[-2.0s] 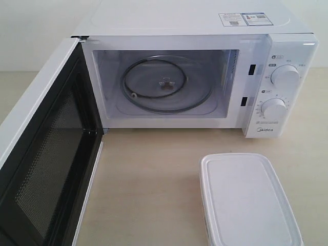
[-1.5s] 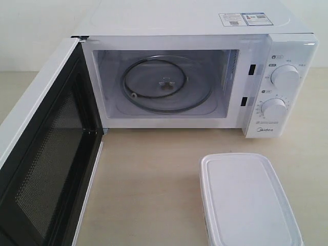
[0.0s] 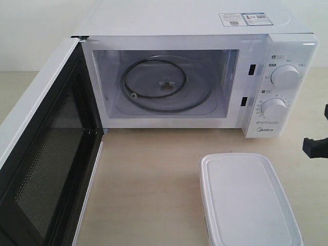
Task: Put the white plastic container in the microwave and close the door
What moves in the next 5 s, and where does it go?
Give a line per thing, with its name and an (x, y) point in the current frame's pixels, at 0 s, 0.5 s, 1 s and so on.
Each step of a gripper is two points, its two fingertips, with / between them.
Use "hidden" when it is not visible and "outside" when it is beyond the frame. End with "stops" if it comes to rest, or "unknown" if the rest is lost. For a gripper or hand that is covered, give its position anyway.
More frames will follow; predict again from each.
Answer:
white plastic container: (249, 206) (249, 206) (249, 206) (246, 206) (229, 208) (212, 209) (202, 211) (200, 211) (200, 211) (199, 211) (195, 211)
robot's right gripper: outside (290, 127)/(290, 127) (282, 156)/(283, 156) (283, 169)/(283, 169) (279, 192)/(279, 192) (252, 197)/(252, 197) (238, 169)/(238, 169) (261, 170)/(261, 170) (243, 181)/(243, 181) (251, 175)/(251, 175) (243, 186)/(243, 186)

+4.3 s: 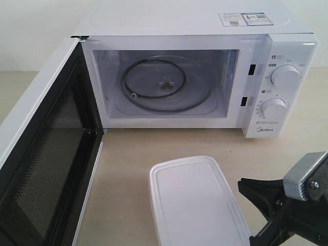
white plastic container: (200, 211) (197, 211) (193, 212) (187, 212) (186, 213) (186, 213) (186, 213) (186, 213) (183, 213) (179, 213) (176, 213)
robot's right gripper: (238, 185)/(238, 185) (244, 189)/(244, 189) (229, 202)/(229, 202) (221, 206)/(221, 206) (236, 208)/(236, 208) (236, 180)/(236, 180) (230, 208)/(230, 208) (226, 206)/(234, 217) (214, 217)/(223, 227) (202, 218)/(213, 226) (201, 213)/(212, 221)

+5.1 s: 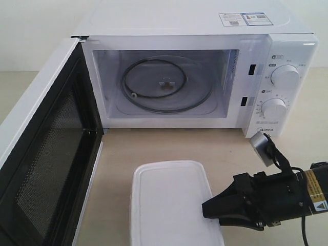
white plastic container: (175, 213) (173, 213) (171, 214) (170, 214) (164, 193) (155, 165) (143, 133) (150, 112) (161, 92) (169, 80) (171, 79)
robot's right gripper: (200, 210)/(211, 219) (200, 214)/(211, 223) (205, 219)/(208, 221) (205, 219)/(208, 221) (199, 199)/(201, 202) (195, 170)/(197, 174) (172, 144)/(174, 147) (180, 131)/(182, 135) (177, 101)/(178, 106) (173, 84)/(174, 89) (170, 91)/(171, 96)

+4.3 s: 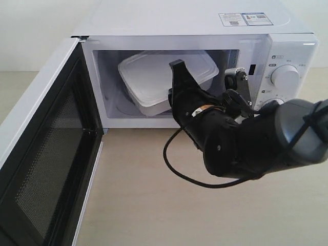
white plastic container: (168, 80) (170, 79) (172, 78) (174, 81) stops
robot's right gripper: (173, 91)/(175, 95) (169, 96)/(170, 100) (174, 85)/(175, 90) (174, 80)/(177, 95) (169, 84)/(172, 99) (177, 90)/(182, 105) (151, 114)/(151, 114) (164, 112)/(164, 112) (160, 107)/(160, 107) (159, 100)/(159, 100) (154, 113)/(154, 113)

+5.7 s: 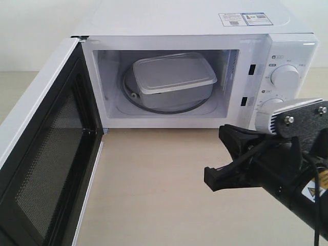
microwave door: (47, 156) (47, 156) (47, 156) (47, 156) (47, 156) (47, 156) (47, 156) (47, 156) (47, 156) (48, 157) (67, 158)
robot's left gripper: outside outside outside outside outside outside outside outside outside outside (16, 160)/(18, 160)
robot's right gripper: (221, 129)/(221, 129) (223, 125)/(223, 125) (223, 125)/(223, 125) (223, 125)/(223, 125) (224, 122)/(224, 122) (224, 120)/(225, 120) (225, 118)/(225, 118) (225, 119)/(225, 119) (224, 121)/(224, 121) (239, 126)/(239, 126) (256, 96)/(256, 96)

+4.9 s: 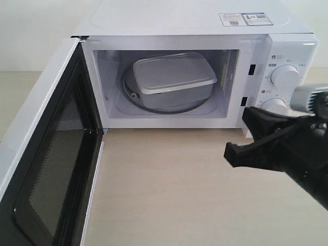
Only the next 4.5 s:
microwave door: (53, 158) (121, 156) (149, 134) (156, 128) (158, 126) (161, 124) (166, 113) (172, 99) (173, 95) (173, 95)
robot's left gripper: (7, 160)/(9, 160) (81, 118)/(82, 118) (82, 93)/(83, 93) (70, 77)/(72, 77) (92, 84)/(93, 84) (154, 95)/(156, 95) (178, 89)/(180, 89) (182, 68)/(184, 68) (161, 67)/(163, 68) (49, 74)/(51, 75)
robot's right gripper: (246, 112)/(246, 112) (254, 79)/(254, 79) (178, 86)/(178, 86) (109, 92)/(109, 92) (105, 39)/(105, 39) (157, 37)/(157, 37) (256, 69)/(256, 69) (252, 95)/(252, 95) (232, 89)/(232, 89) (239, 71)/(239, 71)

